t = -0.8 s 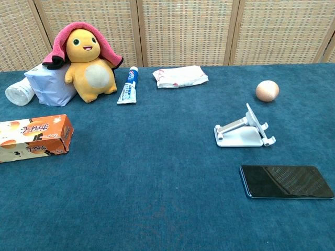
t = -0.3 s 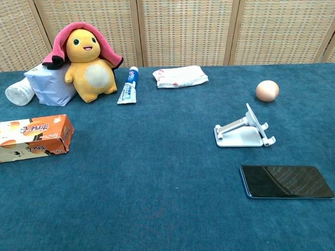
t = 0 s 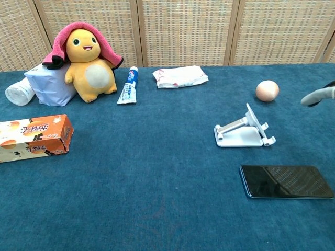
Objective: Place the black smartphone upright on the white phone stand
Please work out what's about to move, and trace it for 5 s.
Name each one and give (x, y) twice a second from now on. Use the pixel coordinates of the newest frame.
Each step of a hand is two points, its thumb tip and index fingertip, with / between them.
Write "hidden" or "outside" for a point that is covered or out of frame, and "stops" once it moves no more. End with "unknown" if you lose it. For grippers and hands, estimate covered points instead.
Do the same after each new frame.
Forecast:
black smartphone: (286, 182) (286, 182) (286, 182) (286, 182) (286, 184) (281, 159) (289, 106) (271, 93) (252, 95) (247, 97) (249, 96)
five-fingered robot hand: (334, 154)/(303, 102) (288, 185)/(249, 134) (286, 202)/(247, 153) (281, 208)/(243, 161) (275, 207)/(244, 165) (272, 175)/(246, 129) (282, 111)/(267, 68) (266, 93)/(256, 56) (246, 92)/(237, 60) (240, 93)/(231, 63) (244, 91)/(235, 62)

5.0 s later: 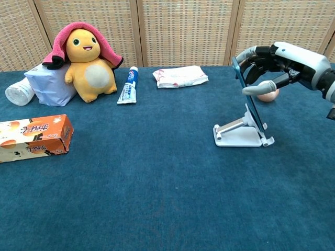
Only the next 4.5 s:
black smartphone: (249, 96) (251, 104) (253, 107) (254, 108) (254, 108) (253, 108) stops
five-fingered robot hand: (244, 91)/(235, 62) (245, 101)/(236, 73) (248, 105)/(239, 75) (249, 107)/(241, 76) (250, 108)/(240, 76) (251, 107)/(239, 75) (252, 107)/(237, 74) (252, 107)/(236, 72) (258, 94)/(244, 60) (303, 81)/(288, 31)

